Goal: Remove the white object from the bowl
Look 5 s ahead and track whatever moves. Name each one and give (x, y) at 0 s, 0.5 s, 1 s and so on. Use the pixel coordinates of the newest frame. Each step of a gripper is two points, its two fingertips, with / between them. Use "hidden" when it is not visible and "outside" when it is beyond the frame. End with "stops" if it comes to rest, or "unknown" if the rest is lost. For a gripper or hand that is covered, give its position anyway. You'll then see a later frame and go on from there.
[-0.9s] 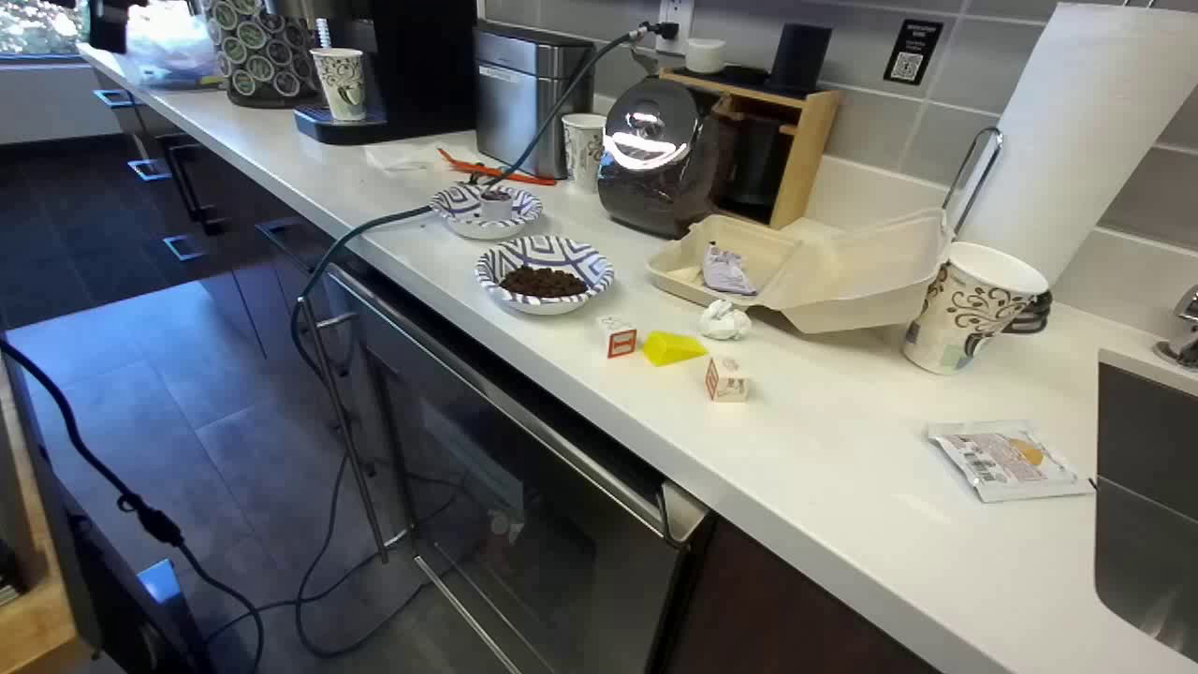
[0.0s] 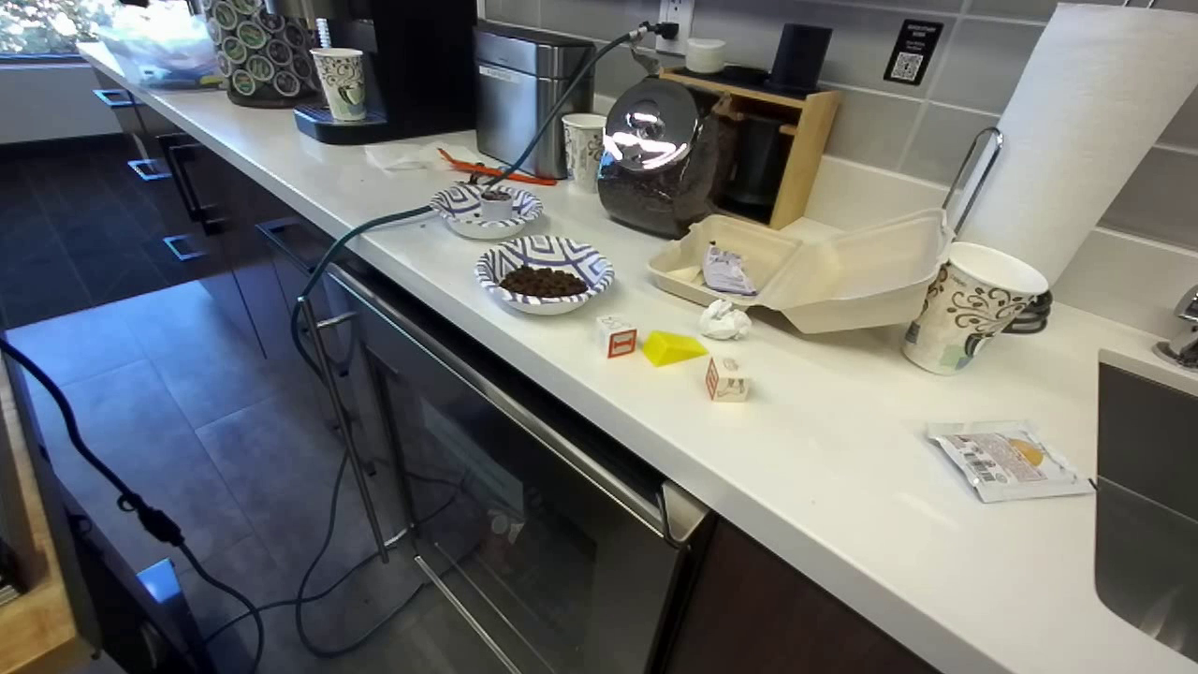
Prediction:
gripper: (134, 7)/outside outside outside (389, 63)/(373, 34) (475, 148)/(474, 121) (479, 163)/(483, 142) (464, 174)/(470, 153) (470, 198)/(483, 177) (477, 206)/(497, 186) (486, 212)/(502, 198) (492, 209)/(506, 197)

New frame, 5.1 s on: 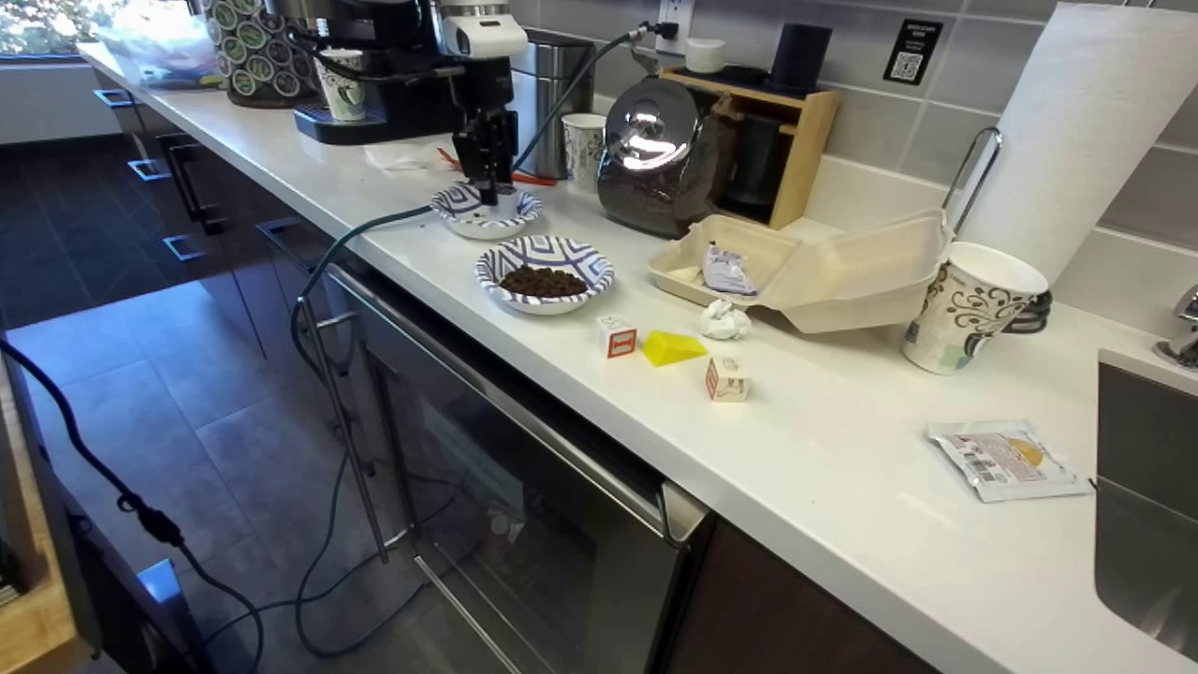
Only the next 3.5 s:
small white plastic cup: (500, 202) (459, 120) (393, 62) (353, 66) (327, 75) (315, 110) (311, 133) (309, 152)
gripper: (493, 205)/(506, 193) (481, 113)/(488, 98) (389, 64)/(389, 48) (341, 66)/(336, 52) (331, 75)/(324, 64) (313, 105)/(307, 99) (311, 138)/(307, 130) (312, 146)/(308, 134)

